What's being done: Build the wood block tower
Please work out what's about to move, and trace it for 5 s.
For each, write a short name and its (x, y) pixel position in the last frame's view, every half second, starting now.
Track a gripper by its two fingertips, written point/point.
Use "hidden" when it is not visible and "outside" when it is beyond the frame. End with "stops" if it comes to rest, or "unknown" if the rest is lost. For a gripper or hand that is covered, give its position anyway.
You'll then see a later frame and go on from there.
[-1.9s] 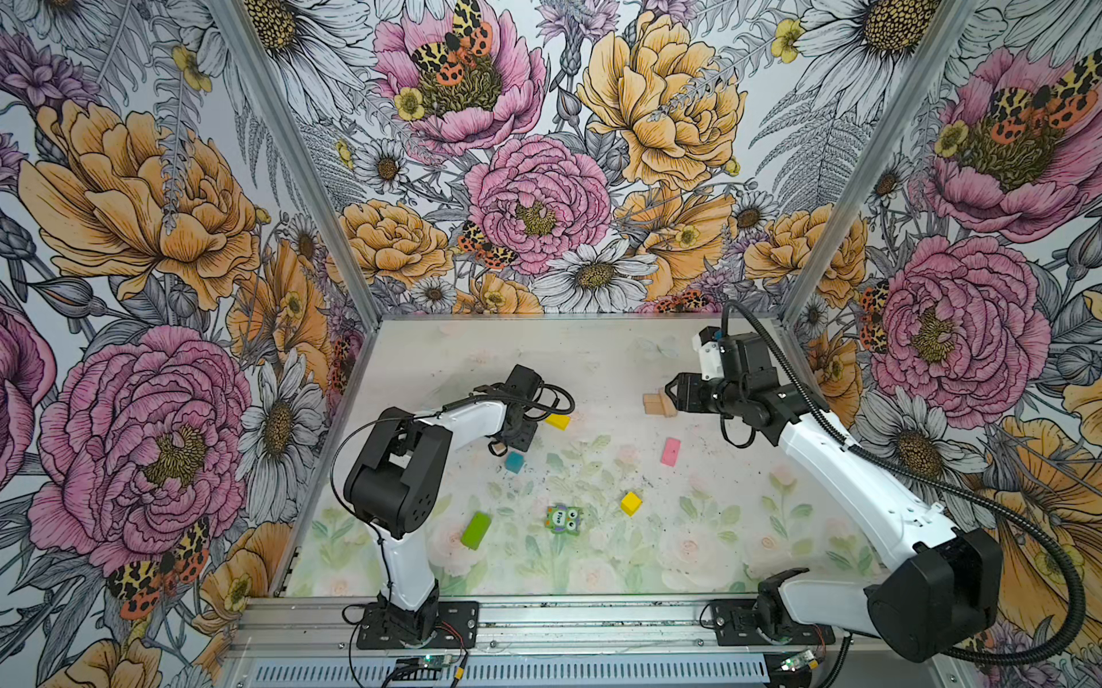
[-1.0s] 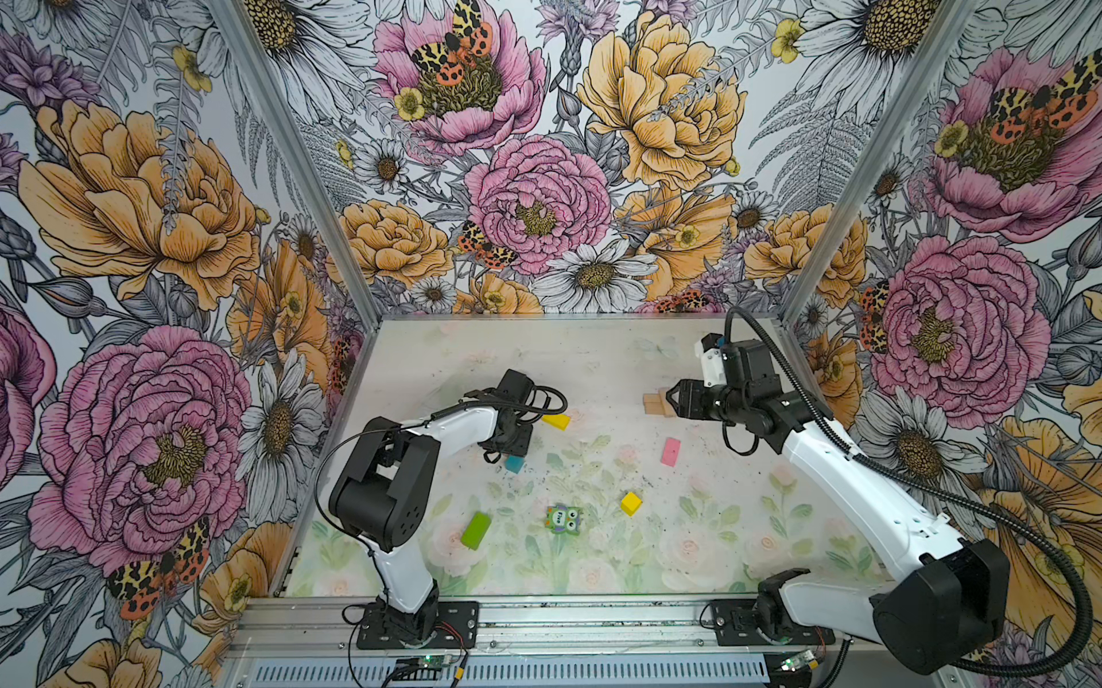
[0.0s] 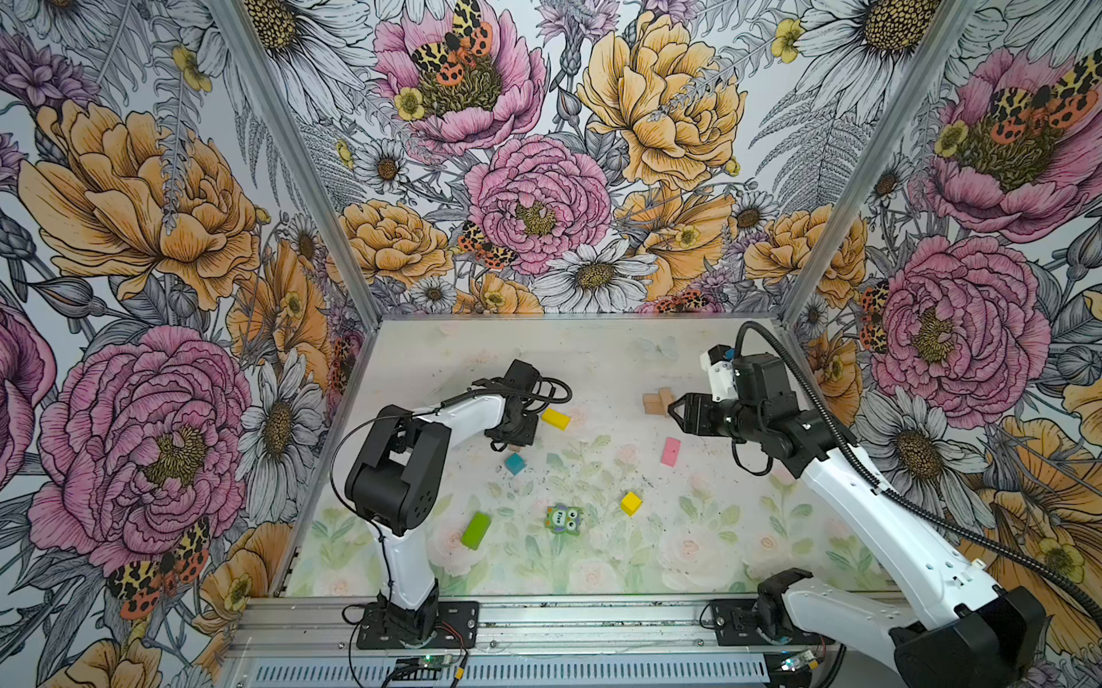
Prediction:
plain wooden block: (515, 444) (517, 437) (548, 408) (601, 401) (633, 399) (650, 403) stops
left gripper: (508, 442)/(525, 445) (510, 435)/(527, 439) (541, 406)/(558, 409) (594, 401)/(611, 402) (624, 399)/(641, 401) (641, 402)/(658, 402) (644, 405)/(661, 405) (644, 405)/(661, 405) (644, 406)/(662, 406) (643, 406)/(664, 406) (630, 393)/(655, 393)
right gripper: (668, 408)/(675, 420) (670, 409)/(677, 421) (682, 411)/(689, 425) (718, 409)/(723, 425) (728, 409)/(732, 425) (738, 412)/(742, 428) (745, 416)/(747, 431) (746, 416)/(747, 432) (746, 416)/(747, 432) (747, 416)/(749, 432) (737, 412)/(737, 427)

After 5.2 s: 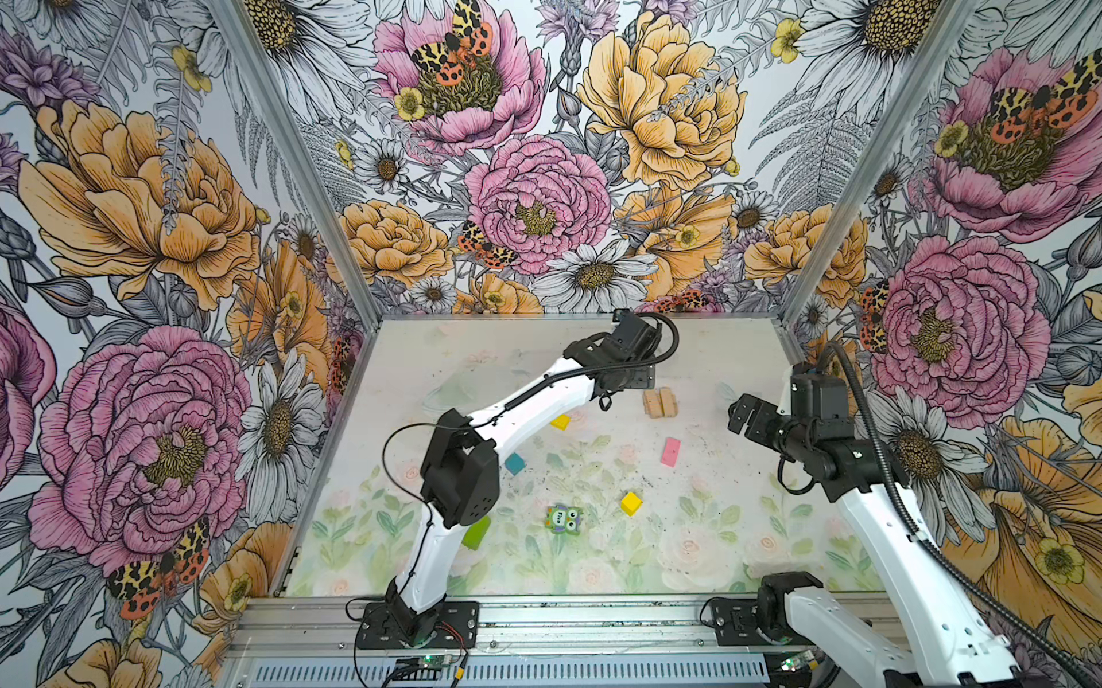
left gripper: (623, 385)/(649, 385) (559, 421)/(583, 421) (518, 431)/(541, 430) (508, 435)/(530, 433) (508, 435)/(530, 433) (506, 435)/(529, 433) (506, 435)/(528, 433) (503, 436)/(526, 434) (505, 442)/(529, 441) (516, 459)/(539, 459) (526, 475)/(548, 476)
right gripper: (732, 409)/(730, 425) (682, 396)/(704, 401) (657, 385)/(686, 387) (646, 396)/(678, 397) (646, 399)/(678, 401) (646, 401)/(677, 402) (646, 401)/(676, 402) (647, 400)/(676, 402) (649, 403)/(678, 405) (653, 416)/(682, 416) (657, 429)/(686, 429)

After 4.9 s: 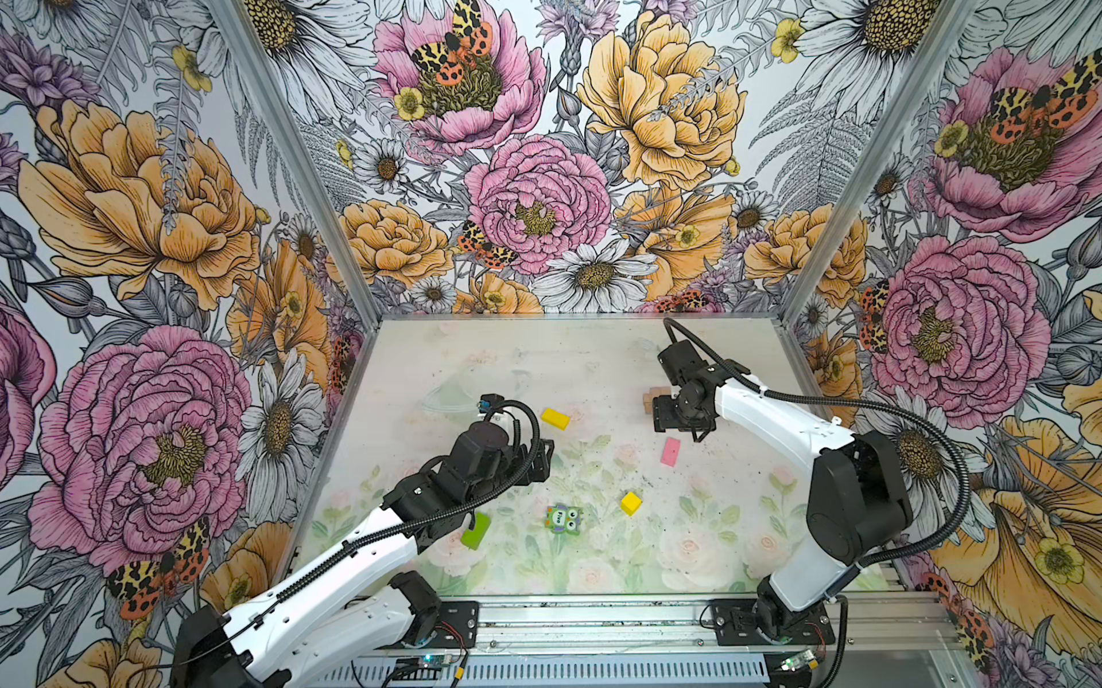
right gripper: (656, 427)/(685, 427) (666, 445)/(694, 447) (658, 458)/(687, 461) (638, 454)/(669, 457) (634, 449)/(666, 451) (638, 444)/(673, 445) (640, 441)/(678, 444) (640, 442)/(678, 445) (645, 442)/(677, 445) (648, 433)/(677, 435) (649, 412)/(678, 414)

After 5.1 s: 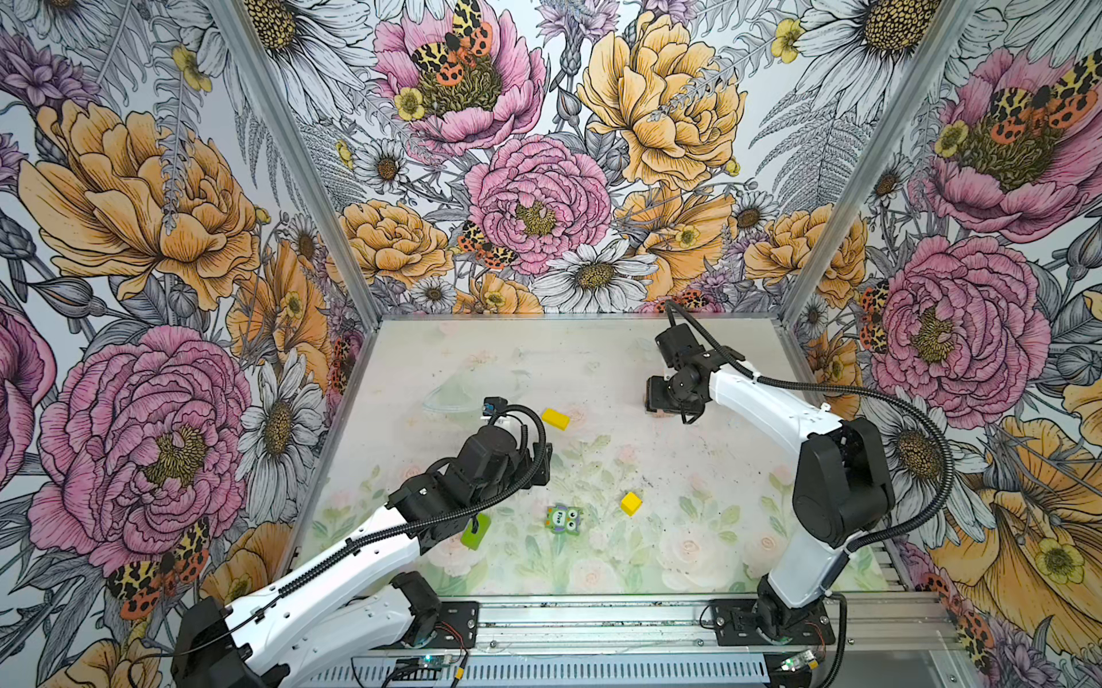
left gripper: (525, 478)/(548, 480) (523, 466)/(546, 466) (529, 459)/(551, 459) (530, 457)/(553, 457) (530, 456)/(553, 456) (530, 456)/(553, 456) (529, 456)/(551, 456) (526, 457)/(549, 457) (519, 474)/(541, 476) (497, 494)/(520, 497) (496, 497)/(518, 500)
right gripper: (649, 408)/(678, 409) (651, 390)/(680, 392) (649, 390)/(678, 392) (647, 394)/(677, 395) (647, 393)/(677, 395) (647, 392)/(677, 394) (649, 388)/(680, 389) (650, 385)/(683, 387) (638, 407)/(669, 407) (596, 421)/(627, 421) (591, 416)/(622, 418)

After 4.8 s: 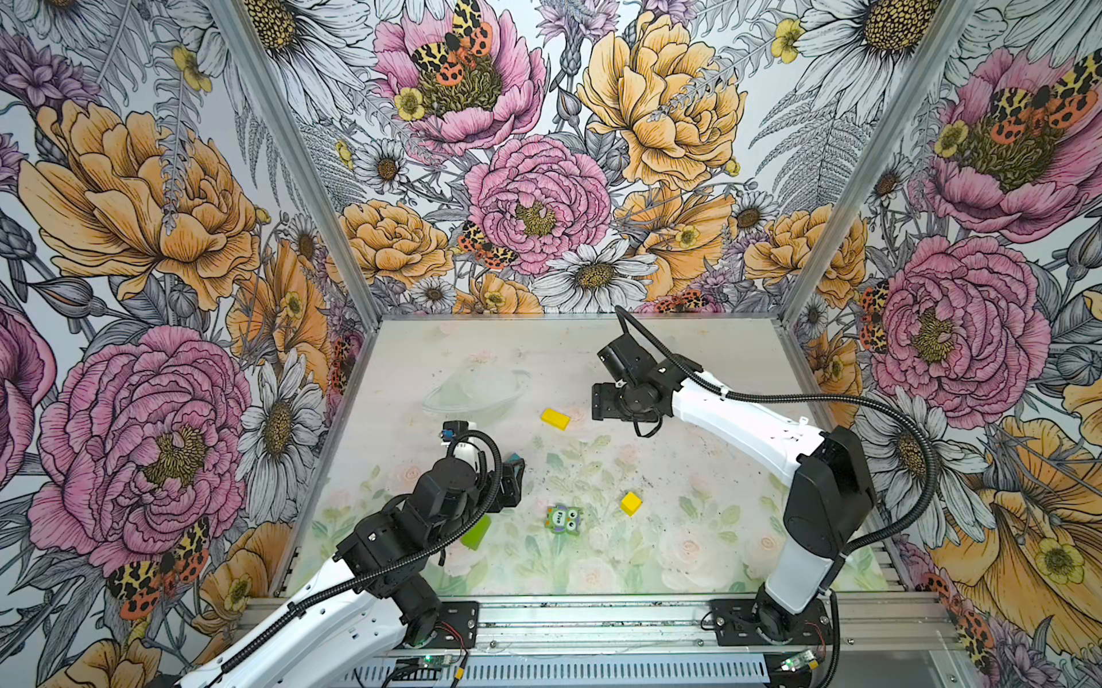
right gripper: (594, 416)/(625, 418) (585, 416)/(616, 418) (544, 420)/(575, 427) (538, 411)/(569, 428) (534, 412)/(565, 428) stops

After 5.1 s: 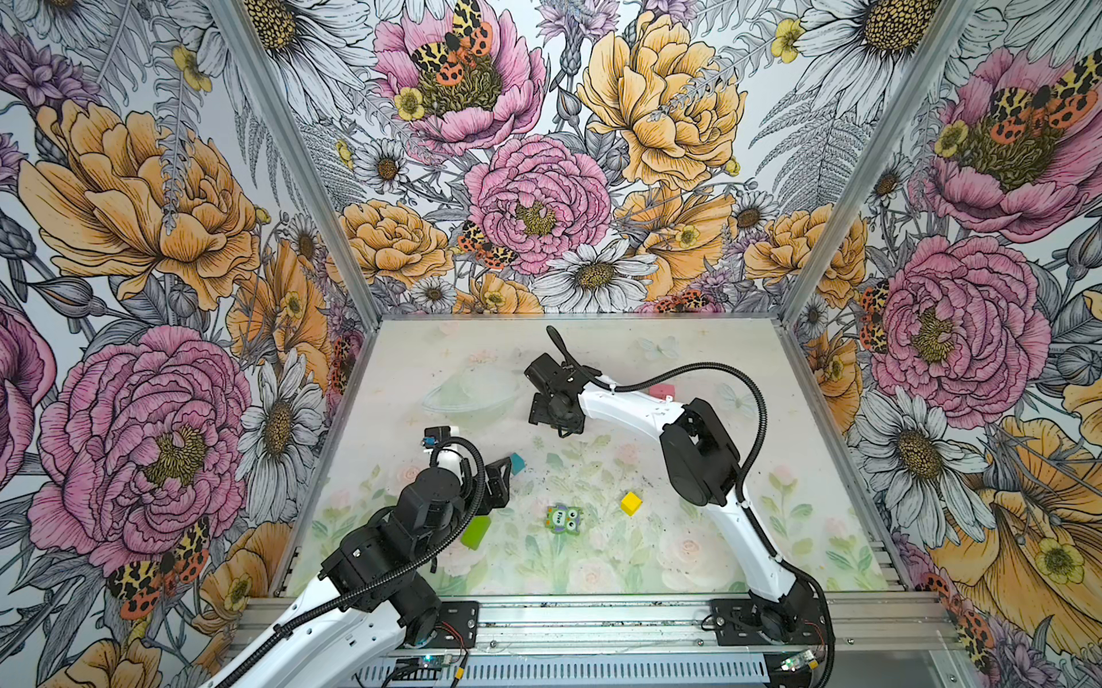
long yellow block: hidden hidden (558, 413) (558, 413) hidden hidden hidden hidden hidden hidden (658, 409)
left gripper: (484, 502)/(506, 501) (484, 502)/(506, 501) (487, 497)/(510, 497) (486, 495)/(508, 495) (484, 494)/(506, 494) (482, 494)/(505, 494) (482, 494)/(504, 494) (482, 494)/(504, 494) (488, 490)/(510, 490) (496, 484)/(518, 484) (506, 475)/(528, 475)
right gripper: (532, 420)/(563, 430) (530, 423)/(565, 425) (549, 399)/(579, 390) (549, 420)/(577, 404) (546, 424)/(574, 409) (546, 423)/(573, 409) (550, 422)/(572, 409) (552, 419)/(573, 407) (568, 404)/(591, 395) (599, 405)/(625, 399) (638, 409)/(665, 408)

